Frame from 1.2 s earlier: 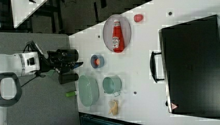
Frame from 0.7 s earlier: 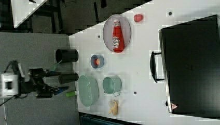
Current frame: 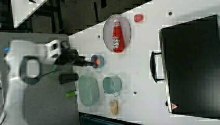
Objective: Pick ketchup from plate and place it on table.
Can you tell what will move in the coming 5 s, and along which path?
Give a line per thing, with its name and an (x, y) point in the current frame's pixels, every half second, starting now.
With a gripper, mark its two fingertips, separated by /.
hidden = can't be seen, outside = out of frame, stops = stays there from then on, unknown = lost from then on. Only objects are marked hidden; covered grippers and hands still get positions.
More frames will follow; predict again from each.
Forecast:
red ketchup bottle: (118, 37) (118, 37) (118, 37) (118, 37) (117, 35) (111, 35) (114, 43) (120, 54) (127, 65) (132, 65) (135, 66)
black robot gripper: (94, 64)/(86, 58) (105, 56)/(97, 51) (115, 47)/(109, 45) (121, 42)/(115, 41) (121, 42)/(115, 41) (115, 42)/(109, 41) (117, 51)/(110, 49) (122, 63)/(116, 61) (128, 75)/(121, 72) (133, 75)/(126, 72) (128, 73)/(118, 68)

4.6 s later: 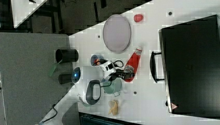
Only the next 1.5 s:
black robot gripper: (134, 75)/(126, 72) (127, 73)/(117, 68) (109, 72)/(98, 69) (85, 72)/(77, 72)

